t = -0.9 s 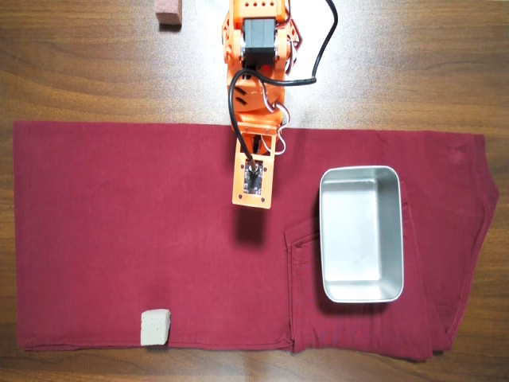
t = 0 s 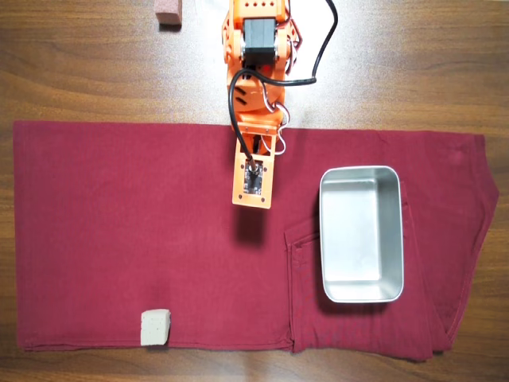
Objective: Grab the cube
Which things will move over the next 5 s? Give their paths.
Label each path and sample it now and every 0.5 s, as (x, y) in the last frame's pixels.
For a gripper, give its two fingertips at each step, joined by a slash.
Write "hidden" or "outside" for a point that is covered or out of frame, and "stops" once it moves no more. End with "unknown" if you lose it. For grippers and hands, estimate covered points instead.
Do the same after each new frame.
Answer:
light gray cube: (155, 327) (155, 327) (155, 327) (155, 327) (155, 327) (155, 327) hidden hidden hidden hidden (336, 236)
orange robot gripper: (257, 189)/(249, 189) (256, 193)/(248, 192) (256, 197)/(248, 196) (238, 228)/(223, 224) (195, 301)/(162, 289) (168, 341)/(130, 327) (165, 331)/(142, 325) (352, 271)/(324, 273) (387, 249)/(360, 252) (327, 246)/(308, 247) (267, 243)/(256, 242)

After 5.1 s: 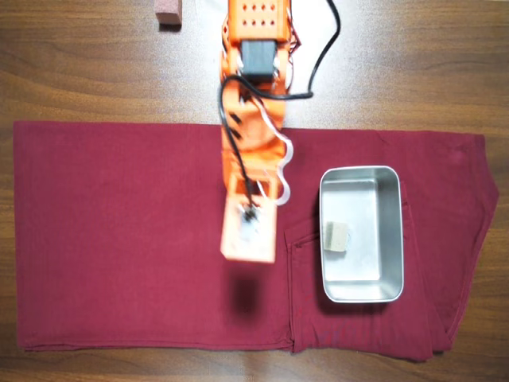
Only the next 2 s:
orange robot gripper: (254, 242)/(246, 241) (253, 210)/(245, 208) (252, 190)/(244, 189) stops

